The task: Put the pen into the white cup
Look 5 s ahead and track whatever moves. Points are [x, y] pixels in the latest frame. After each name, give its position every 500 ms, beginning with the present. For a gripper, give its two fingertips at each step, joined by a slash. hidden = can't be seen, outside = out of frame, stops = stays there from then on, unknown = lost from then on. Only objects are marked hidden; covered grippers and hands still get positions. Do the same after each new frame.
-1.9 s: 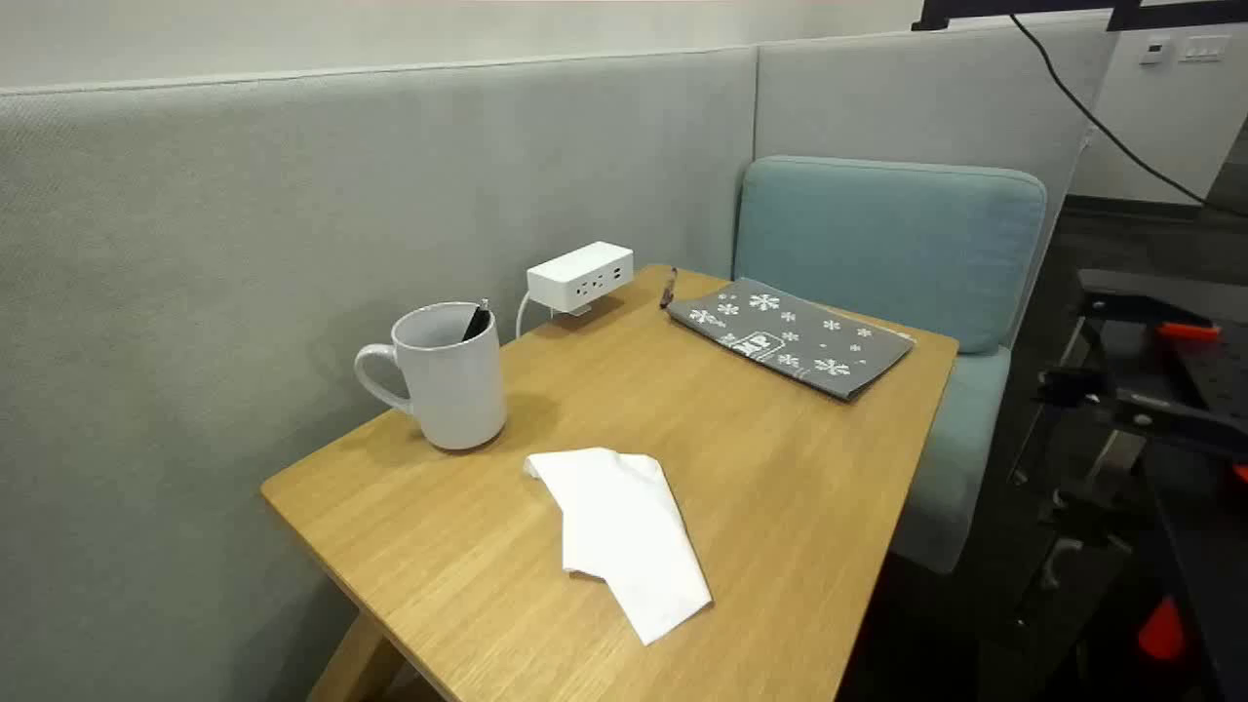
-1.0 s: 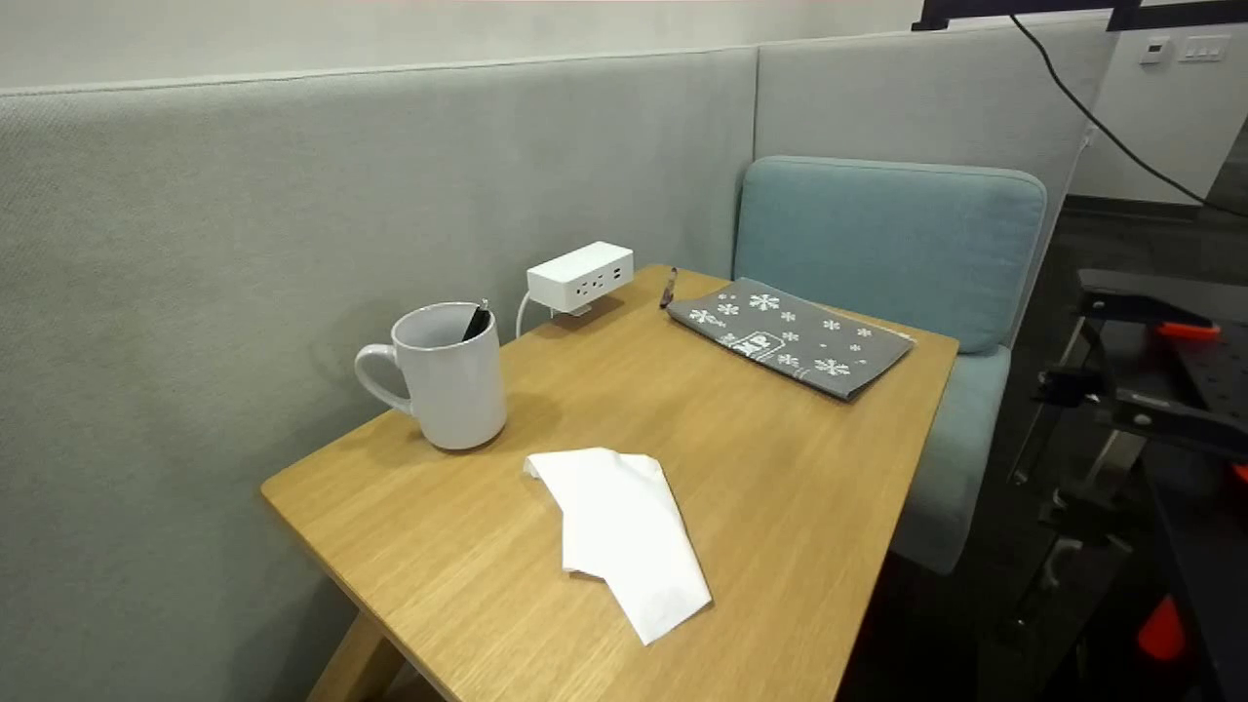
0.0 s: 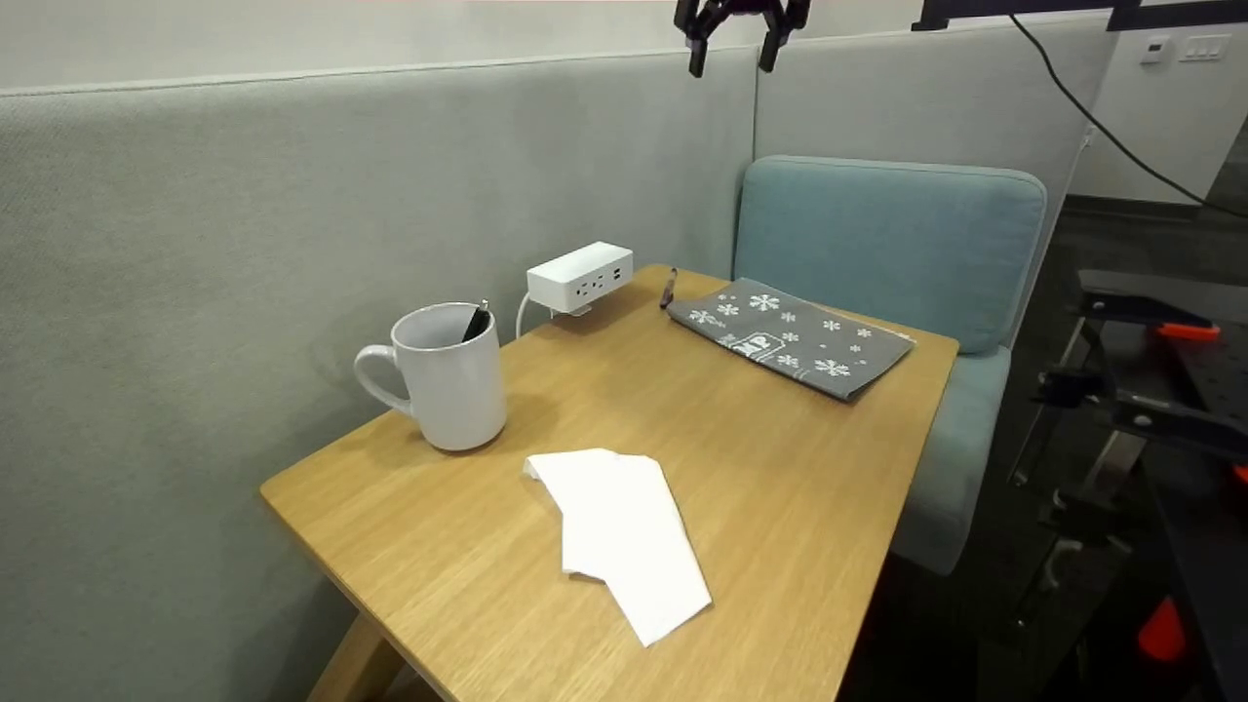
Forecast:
blue pen: [669, 289] [669, 289] [669, 289] [669, 289] [669, 289] [669, 289] [669, 289] [668, 277] [671, 246] [668, 215] [643, 211]
gripper: [760, 68]/[696, 73] [744, 151]/[682, 156] [739, 163]/[678, 168] [724, 217]/[665, 216] [705, 265]/[650, 262] [697, 280]/[644, 277] [682, 284]/[651, 282] [669, 281]/[663, 281] [671, 242]/[666, 242] [669, 203]/[663, 204] [627, 209]/[621, 211]

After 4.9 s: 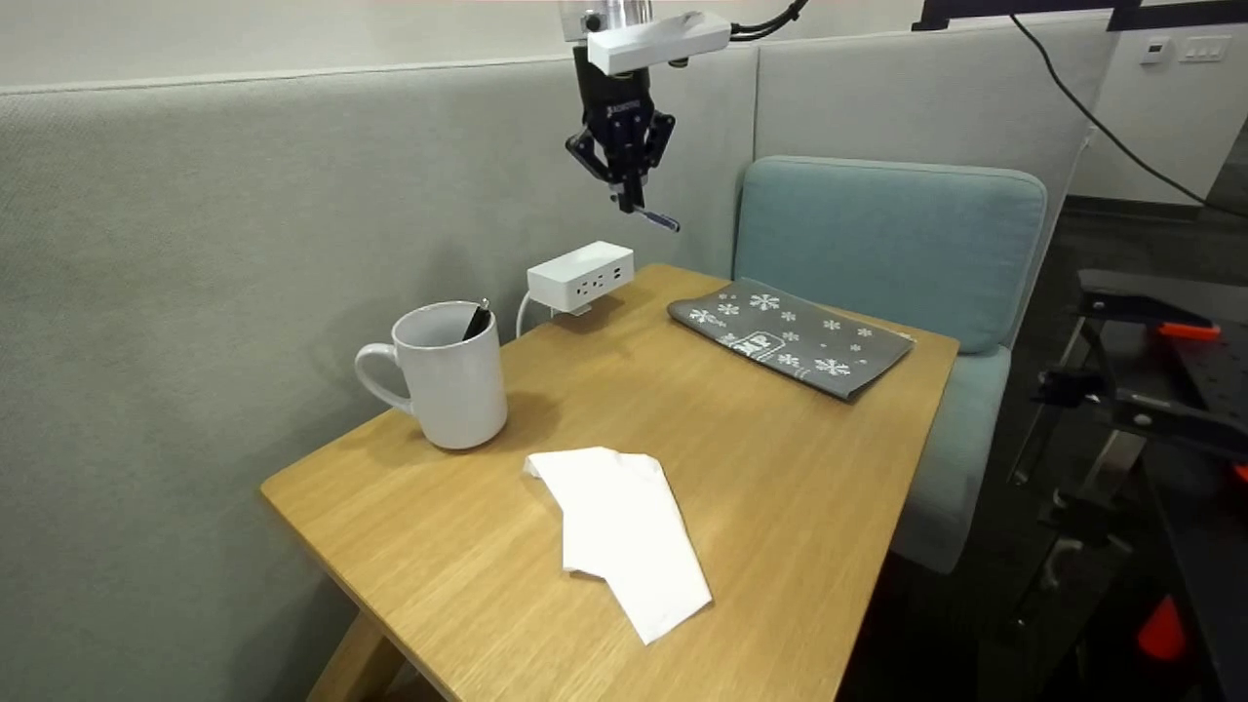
blue pen: [647, 213] [613, 202] [603, 209] [524, 223] [492, 222] [464, 220] [433, 209] [401, 199] [390, 204] [405, 224] [415, 250]
gripper: [633, 208]/[627, 211] [592, 200]/[587, 202] [585, 207]/[579, 209] [503, 219]/[498, 220] [447, 217]/[445, 216] [441, 217]/[442, 214] [427, 214]/[430, 212] [384, 191]/[389, 193] [377, 195]/[381, 199] [399, 217]/[403, 221] [407, 241]/[411, 245]

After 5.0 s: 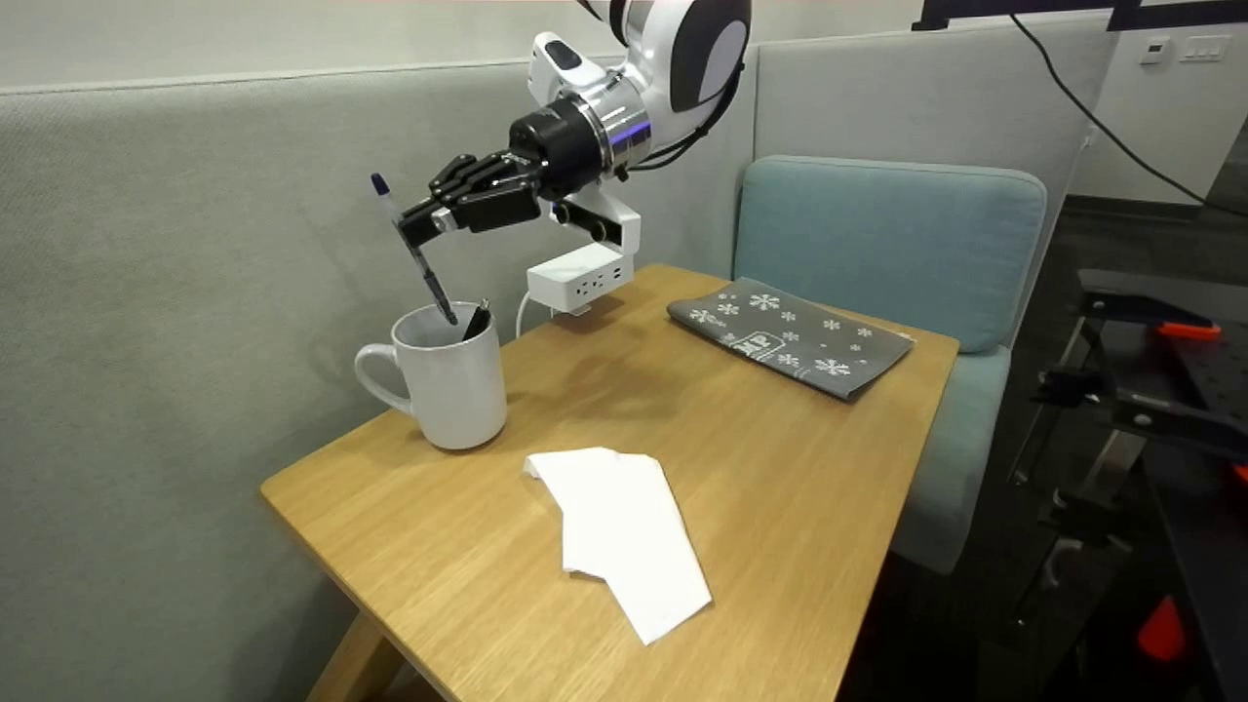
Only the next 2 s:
blue pen: [415, 250] [437, 294] [462, 374] stops
gripper: [407, 241]/[411, 245] [425, 278]/[429, 282] [421, 265]/[445, 286] [418, 246]/[454, 278] [392, 176]/[428, 192]

